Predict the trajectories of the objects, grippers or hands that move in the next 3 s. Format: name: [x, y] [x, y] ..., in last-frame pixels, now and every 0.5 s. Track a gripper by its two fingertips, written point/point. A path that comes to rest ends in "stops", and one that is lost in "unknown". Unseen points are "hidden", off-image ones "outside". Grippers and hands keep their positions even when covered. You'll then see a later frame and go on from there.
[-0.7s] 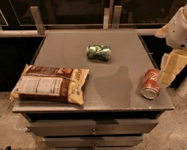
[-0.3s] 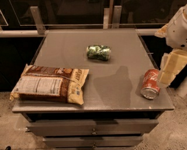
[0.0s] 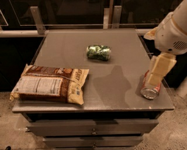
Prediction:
brown chip bag: [50, 84] [50, 84] [50, 84] [50, 84] [48, 84] [46, 83] [46, 79]
robot gripper: [150, 87]/[145, 37] [125, 89]/[121, 41] [102, 92]/[97, 46] [87, 100]/[83, 56] [74, 104]/[72, 65] [66, 103]/[66, 70] [64, 93]/[68, 70]

